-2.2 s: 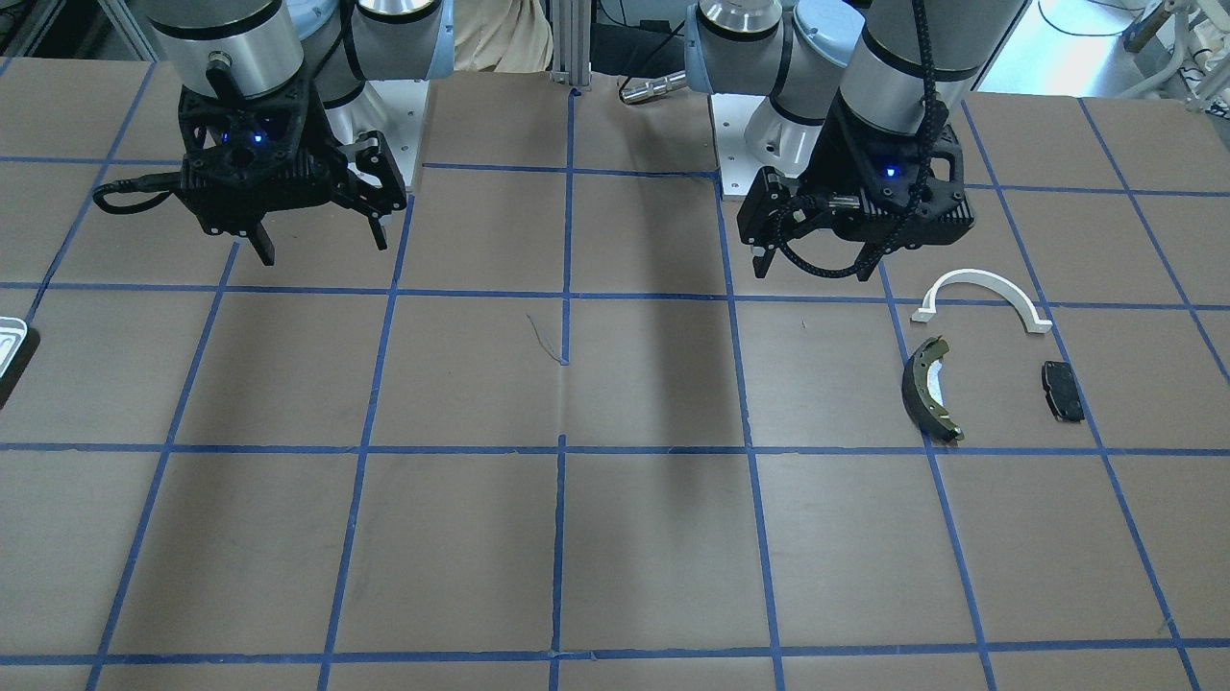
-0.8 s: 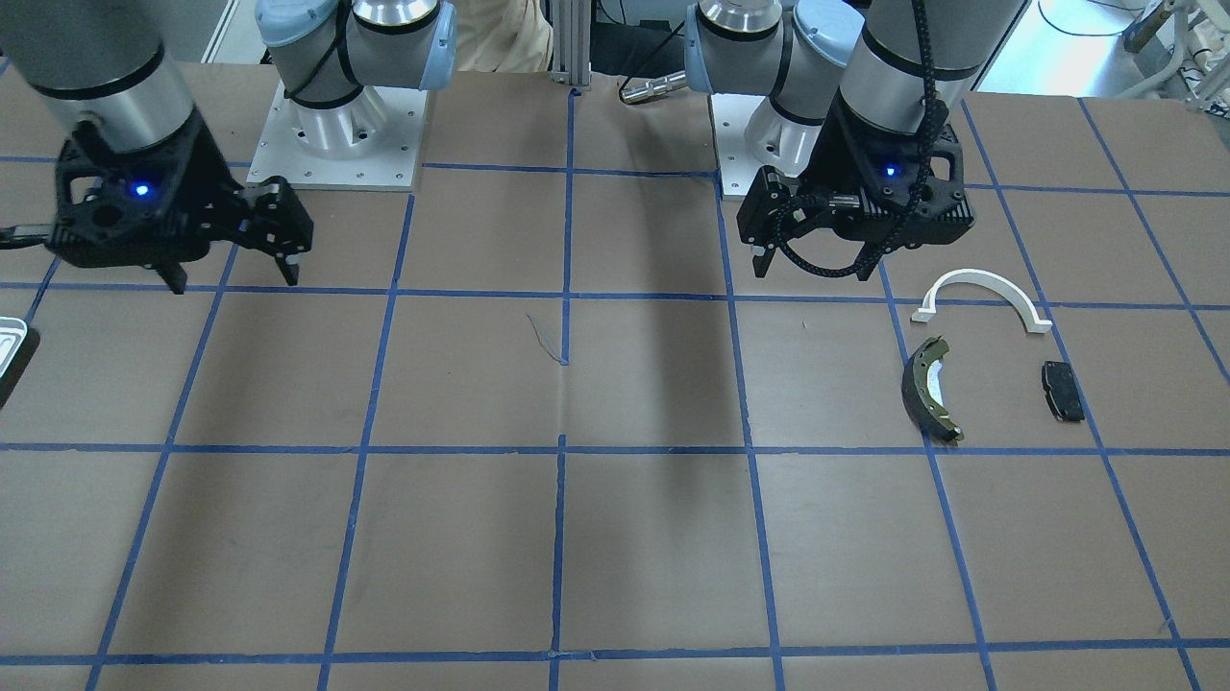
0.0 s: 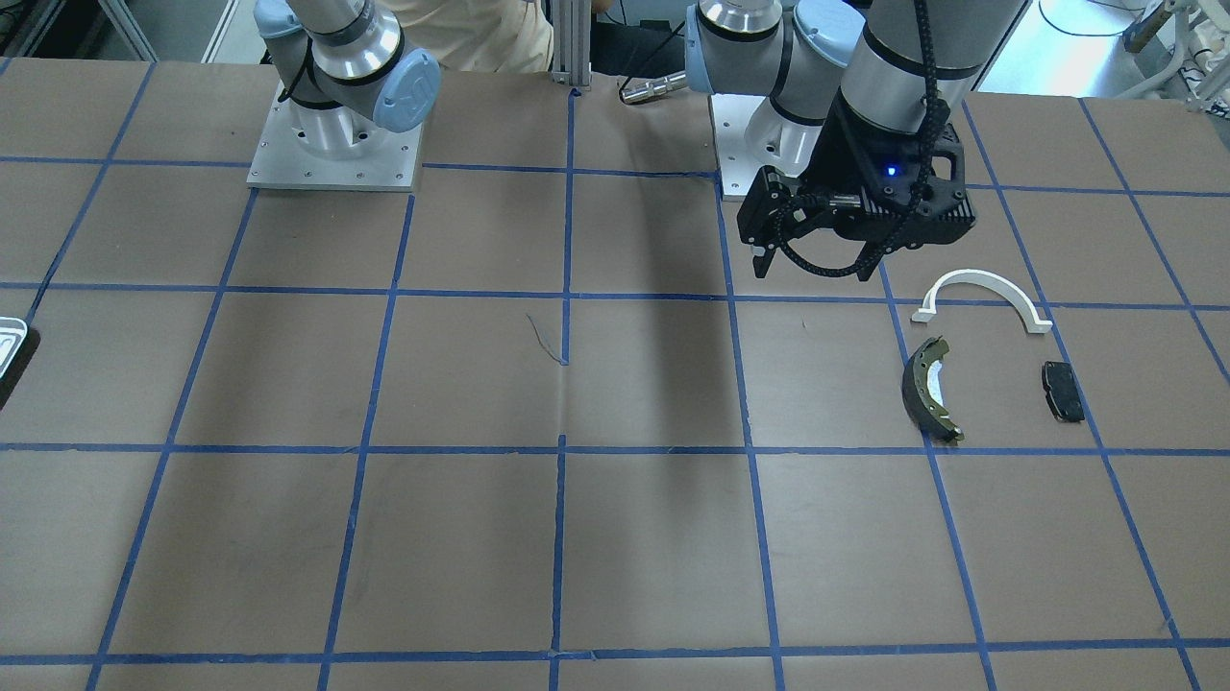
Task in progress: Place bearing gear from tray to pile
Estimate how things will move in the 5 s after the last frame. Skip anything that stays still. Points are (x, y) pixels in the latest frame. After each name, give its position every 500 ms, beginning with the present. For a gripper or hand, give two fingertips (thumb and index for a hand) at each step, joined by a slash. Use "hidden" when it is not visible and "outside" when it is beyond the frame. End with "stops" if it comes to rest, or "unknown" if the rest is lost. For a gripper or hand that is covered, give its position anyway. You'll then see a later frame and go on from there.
robot's right gripper: outside outside outside outside outside outside (20, 392)/(0, 388) (324, 375)/(304, 375) (535, 368)/(519, 370) (606, 364)/(589, 367) (587, 395)/(534, 407)

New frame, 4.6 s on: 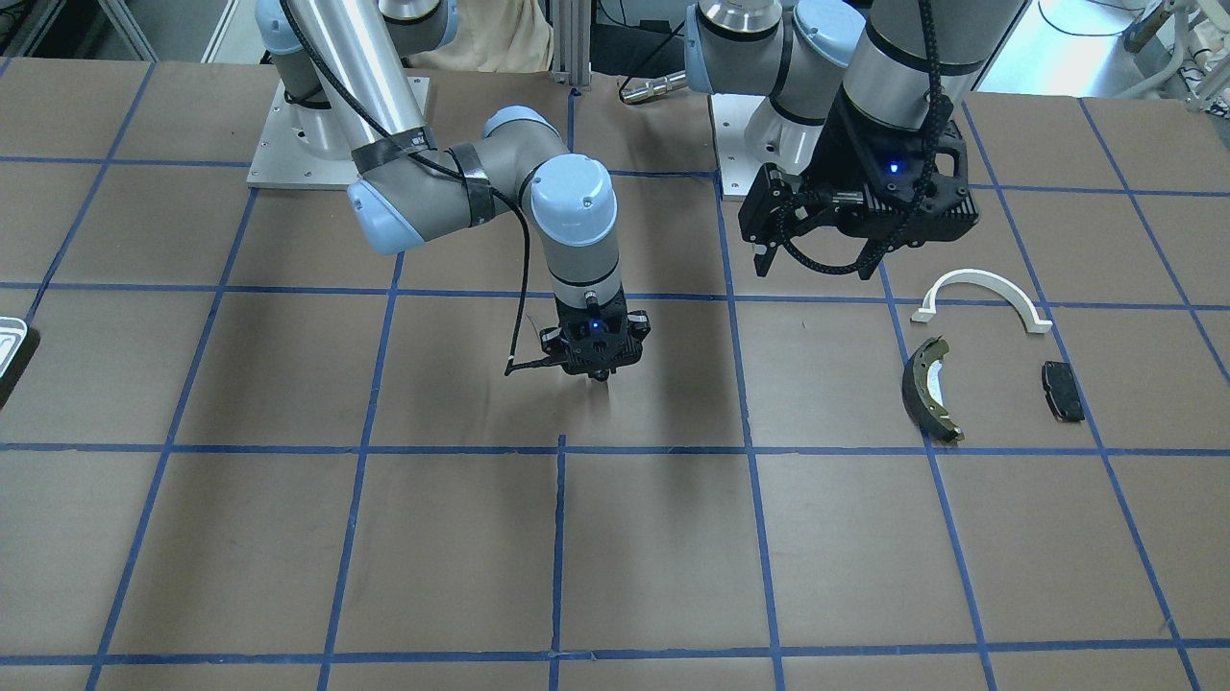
robot's left gripper: (855, 277)/(763, 274) (854, 285)/(762, 282) (783, 300)/(700, 302) (685, 338)/(612, 340) (660, 356)/(593, 358) (641, 364)/(578, 370) (636, 368)/(575, 374) (629, 370)/(579, 376) (611, 375)/(595, 376) (628, 383)/(611, 385) (760, 406)/(742, 409)
robot's right gripper: (612, 370)/(593, 374) (565, 397)/(498, 410) (355, 414)/(274, 425) (102, 404)/(16, 417) outside outside outside outside outside outside outside

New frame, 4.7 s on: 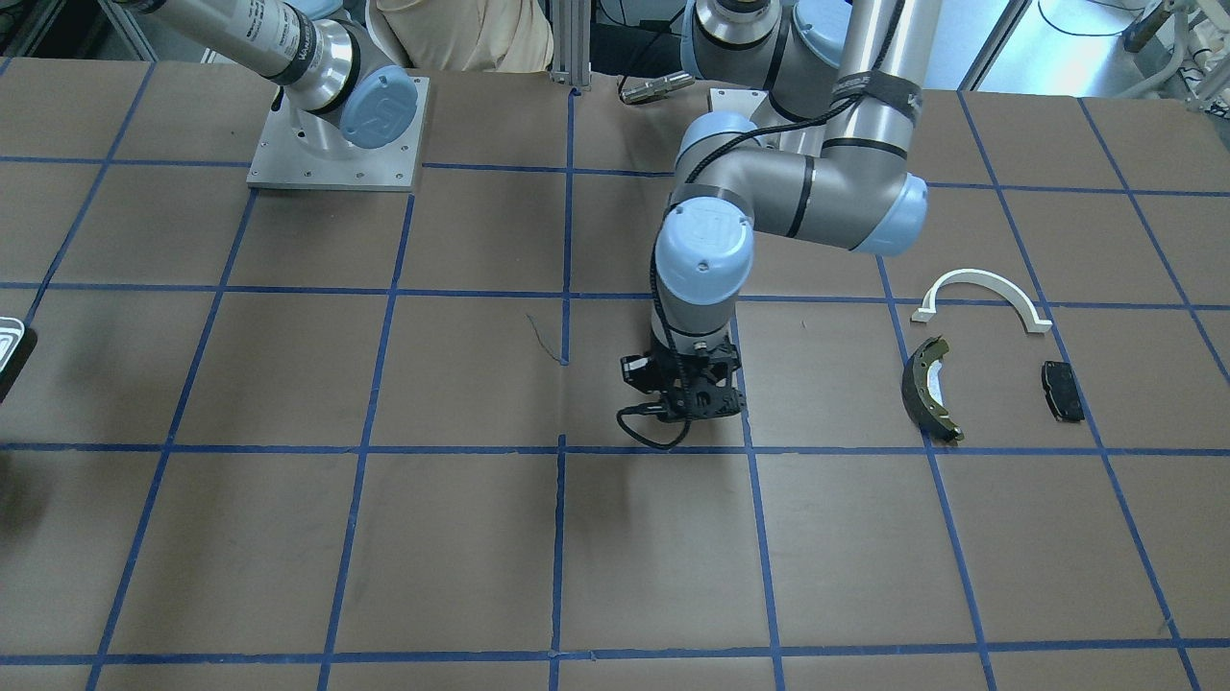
robot's left gripper: (680, 393)/(663, 395) (834, 407)/(815, 409) (964, 392)/(946, 393) (1013, 374)/(996, 373) (995, 368)/(979, 367) (1020, 368)/(966, 365) (1006, 374)/(938, 370) (938, 375)/(869, 377) (856, 381)/(787, 389) (719, 391)/(652, 400) (673, 390)/(609, 398)
robot's right gripper: outside outside (12, 472)/outside (266, 479)/(245, 487) (474, 428)/(455, 432) (600, 386)/(582, 387) (644, 372)/(627, 372) (638, 391)/(600, 391) (542, 384)/(464, 377) (405, 344)/(315, 334) (335, 280)/(232, 275)

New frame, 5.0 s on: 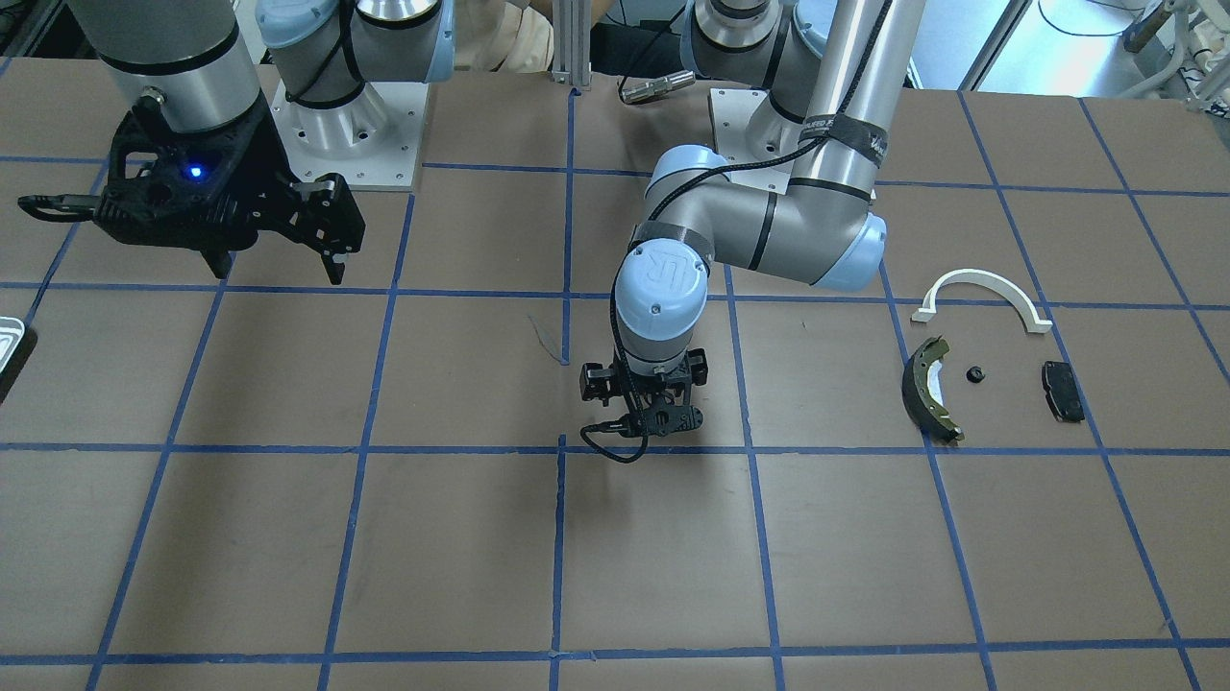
human hand: outside outside outside outside outside outside outside (625, 15)/(640, 17) (634, 47)/(639, 62) (636, 38)/(648, 51) (636, 35)/(652, 46)
robot's left gripper: (673, 390)/(608, 398) (666, 376)/(603, 381) (663, 381)/(601, 385) (645, 385)/(620, 387) (666, 402)/(650, 404) (819, 408)/(801, 408) (970, 390)/(953, 388) (1018, 381)/(1002, 378) (1029, 380)/(992, 372) (1072, 376)/(1003, 364) (1024, 343)/(939, 336)
robot's right gripper: (335, 280)/(232, 274) (334, 259)/(227, 267) (332, 261)/(226, 263) (348, 234)/(241, 235) (349, 248)/(242, 250) (341, 263)/(236, 263) (334, 260)/(230, 259) stops

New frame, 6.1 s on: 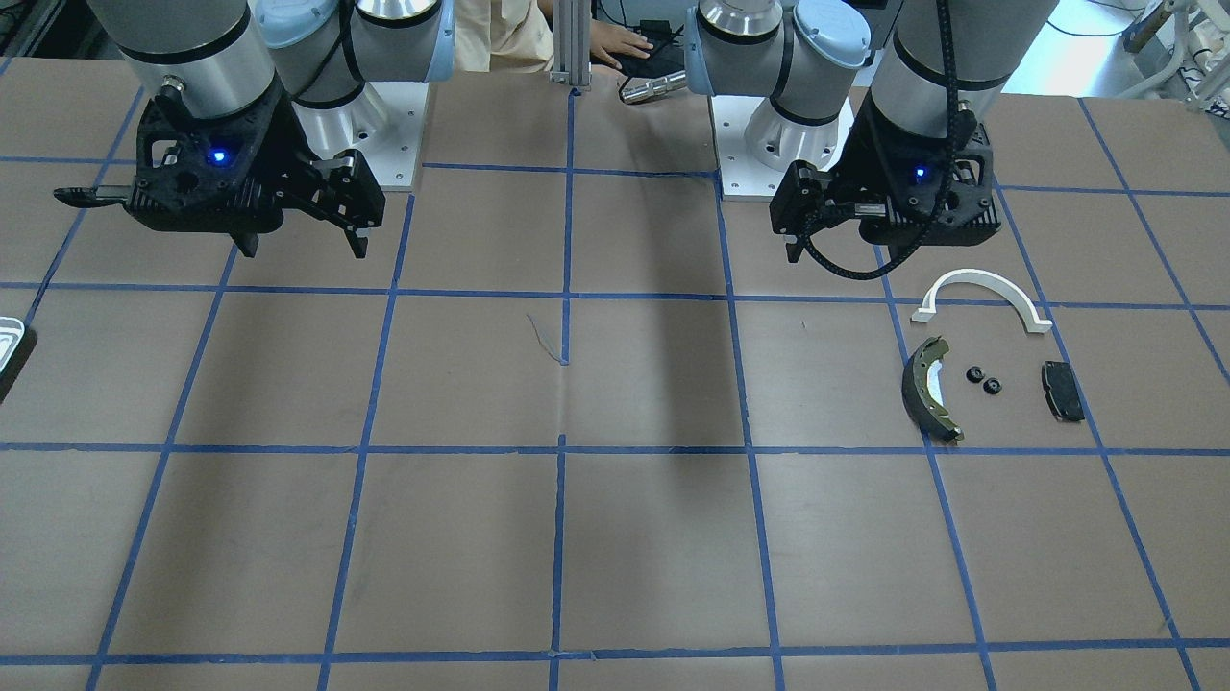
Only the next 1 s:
robot's left gripper: (883, 262)/(792, 263) (876, 239)/(787, 242) (871, 236)/(782, 237)

